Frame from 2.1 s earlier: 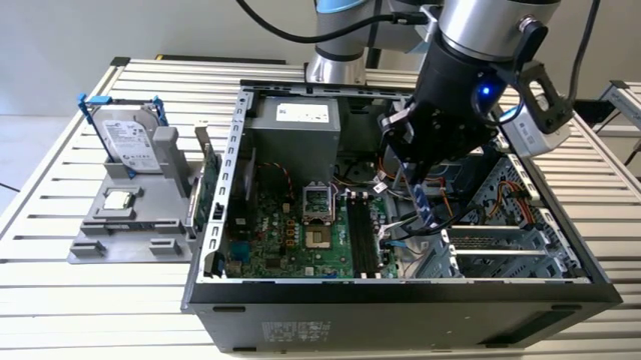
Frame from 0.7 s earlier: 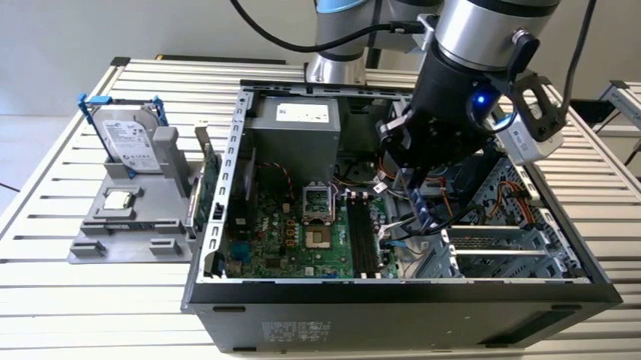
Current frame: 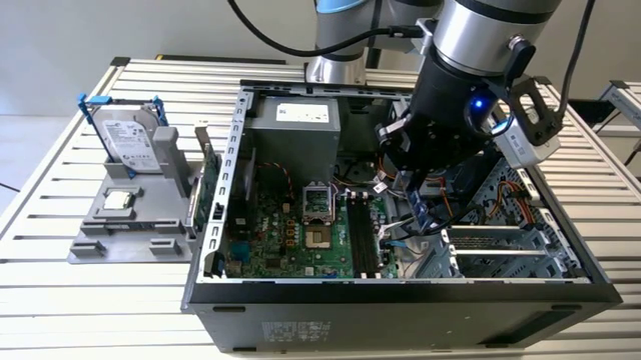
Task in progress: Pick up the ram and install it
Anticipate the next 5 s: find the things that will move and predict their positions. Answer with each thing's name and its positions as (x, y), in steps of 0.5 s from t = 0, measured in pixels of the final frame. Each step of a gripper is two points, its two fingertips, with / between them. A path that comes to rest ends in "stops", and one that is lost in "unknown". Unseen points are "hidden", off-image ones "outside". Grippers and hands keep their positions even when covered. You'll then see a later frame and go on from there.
blue RAM stick: (410, 191) (409, 193) (408, 194) (408, 195) (407, 196) (406, 197) (404, 200) (402, 202) (399, 204) (397, 206) (396, 208)
gripper: (411, 186)/(411, 186) (410, 187)/(410, 187) (409, 189)/(409, 189) (408, 191)/(408, 191) (408, 192)/(408, 192) (407, 192)/(407, 192) (404, 193)/(404, 193) (401, 194)/(401, 194) (399, 196)/(399, 196) (397, 198)/(397, 198) (395, 201)/(395, 201)

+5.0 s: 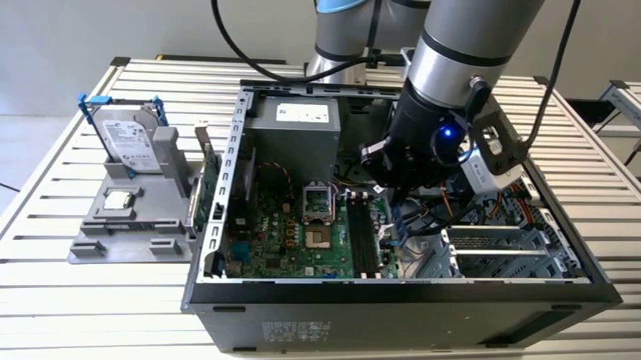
blue RAM stick: (396, 208) (394, 211) (393, 213) (391, 215) (390, 217) (389, 220) (387, 222) (385, 223) (385, 224) stops
gripper: (395, 201)/(395, 201) (394, 203)/(394, 203) (393, 205)/(393, 205) (391, 209)/(391, 209) (390, 211)/(390, 211) (389, 214)/(389, 214) (387, 216)/(387, 216) (385, 218)/(385, 218) stops

